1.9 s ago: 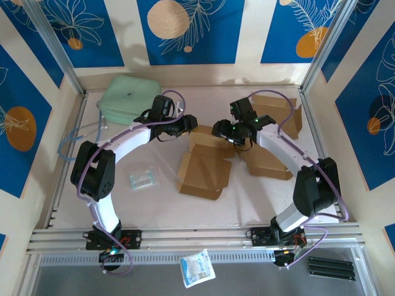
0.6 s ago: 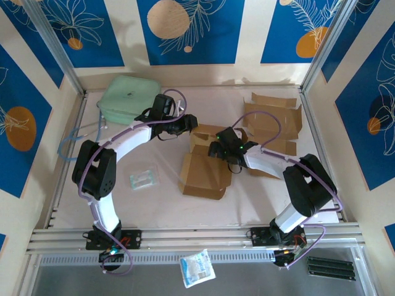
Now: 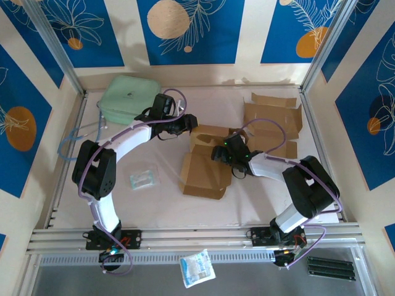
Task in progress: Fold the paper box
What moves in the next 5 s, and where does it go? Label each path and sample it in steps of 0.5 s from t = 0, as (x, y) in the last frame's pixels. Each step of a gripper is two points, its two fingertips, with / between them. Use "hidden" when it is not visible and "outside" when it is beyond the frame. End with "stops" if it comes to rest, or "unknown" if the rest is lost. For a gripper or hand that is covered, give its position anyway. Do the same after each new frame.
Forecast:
robot's left gripper: (191, 127)/(197, 124) (191, 127)/(197, 124) (189, 126)/(196, 123) (186, 128)/(196, 125) (179, 126)/(192, 125) (203, 149)/(209, 152) (208, 174)/(208, 174) (212, 177)/(212, 177) (216, 175)/(216, 175) (216, 175)/(216, 175) (214, 178)/(217, 181)
robot's right gripper: (217, 154)/(237, 158) (211, 149)/(227, 152) (207, 151)/(223, 153) (212, 152)/(231, 152) (229, 149)/(249, 148) (233, 148)/(247, 149) (232, 157)/(239, 157) (234, 155)/(237, 155) stops

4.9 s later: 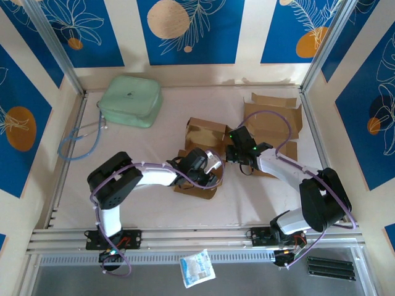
robot's left gripper: (213, 177)/(216, 180) (216, 176)/(217, 177) (217, 175)/(217, 176) (210, 173)/(214, 176) (181, 133)/(191, 134) (181, 128)/(191, 124) (186, 129)/(194, 126) (184, 131)/(193, 128) (181, 125)/(193, 122) (188, 125)/(198, 122) (188, 125)/(198, 121)
robot's right gripper: (233, 154)/(235, 154) (230, 152)/(231, 152) (228, 150)/(229, 150) (225, 154)/(226, 154) (224, 154)/(225, 154) (223, 154)/(224, 154) (213, 149)/(221, 149) (219, 143)/(229, 140) (232, 144)/(242, 142) (223, 139)/(230, 137) (218, 134)/(224, 132)

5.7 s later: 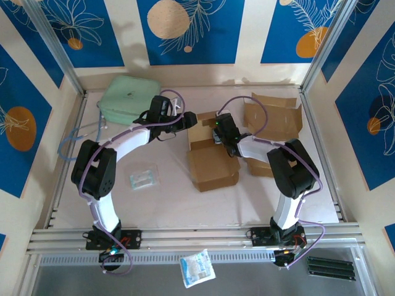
brown cardboard box: (212, 151) (213, 149) (214, 146) (214, 144) (213, 144) (213, 144) (212, 144) (206, 142) (198, 143) (195, 144) (192, 143)
robot's left gripper: (187, 125)/(197, 121) (157, 113)/(174, 112) (131, 125)/(152, 124) (127, 126)/(148, 126) (137, 122)/(158, 124) (167, 126)/(182, 135) (168, 127)/(183, 136) (164, 113)/(182, 119) (169, 114)/(184, 118) (169, 121)/(179, 126) (171, 124)/(172, 125)
robot's right gripper: (221, 130)/(222, 130) (216, 117)/(217, 117) (197, 136)/(197, 136) (193, 152)/(188, 143) (192, 134)/(198, 123) (224, 156)/(236, 161) (240, 142)/(245, 147) (231, 132)/(231, 132) (218, 129)/(218, 129) (215, 130)/(215, 129) (213, 130)/(213, 130)

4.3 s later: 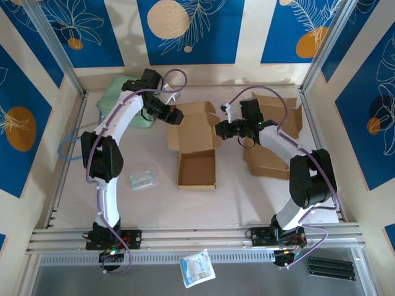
brown cardboard box: (196, 144) (193, 143) (193, 143) (195, 142) (197, 142) (200, 137) (202, 122) (202, 111) (202, 112) (201, 112) (199, 117)
robot's left gripper: (167, 117)/(180, 122) (171, 124)/(175, 126) (173, 122)/(174, 122) (176, 121)/(177, 121) (178, 119)/(179, 120) (181, 119)/(183, 120) (181, 98)/(183, 99) (185, 95)/(187, 95) (187, 99)/(189, 99) (185, 113)/(189, 112) (175, 117)/(188, 116)
robot's right gripper: (215, 129)/(215, 129) (214, 130)/(214, 130) (207, 131)/(212, 129) (215, 123)/(226, 118) (214, 126)/(223, 121) (222, 123)/(223, 123) (221, 103)/(221, 103) (221, 98)/(221, 98) (221, 101)/(221, 101) (221, 105)/(221, 105) (219, 110)/(219, 110)

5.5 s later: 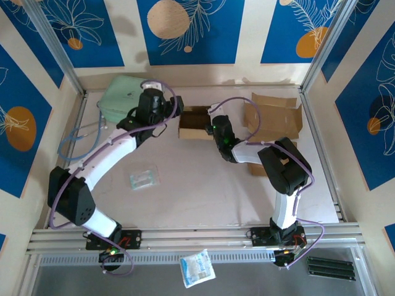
brown cardboard box: (196, 122) (192, 126) (193, 126) (194, 127) (193, 129) (194, 131) (193, 133) (193, 134) (193, 137) (197, 135) (198, 133)
robot's left gripper: (162, 104)/(178, 100) (159, 110)/(175, 107) (160, 122)/(175, 116) (168, 125)/(179, 121) (168, 128)/(182, 124) (175, 131)/(185, 127) (167, 125)/(182, 121) (163, 129)/(180, 123) (168, 132)/(183, 126) (178, 133)/(188, 123) (187, 129)/(193, 120)
robot's right gripper: (214, 115)/(216, 115) (209, 131)/(223, 126) (209, 88)/(223, 86) (207, 117)/(219, 115) (208, 115)/(221, 113) (205, 126)/(212, 125) (204, 118)/(215, 118) (198, 130)/(207, 131) (206, 134)/(209, 135) (211, 132)/(214, 134) (213, 131)/(216, 133)

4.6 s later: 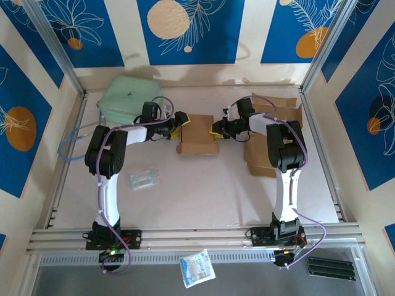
brown cardboard box: (197, 135) (198, 133) (198, 131) (194, 128) (189, 125) (186, 124) (191, 129) (199, 143) (199, 149) (198, 148) (198, 144)
robot's left gripper: (181, 131)/(190, 121) (187, 128)/(193, 120) (189, 128)/(195, 123) (183, 126)/(189, 119) (180, 127)/(186, 120) (178, 124)/(186, 115) (161, 115)/(176, 105) (142, 118)/(162, 121) (146, 135)/(165, 137) (156, 138)/(173, 143) (162, 143)/(179, 152)
robot's right gripper: (211, 132)/(214, 134) (213, 131)/(216, 133) (210, 130)/(218, 134) (189, 138)/(203, 123) (183, 137)/(191, 118) (186, 131)/(191, 120) (196, 136)/(199, 127) (203, 152)/(203, 143) (198, 162)/(197, 146) (193, 145)/(197, 127) (221, 138)/(236, 133)

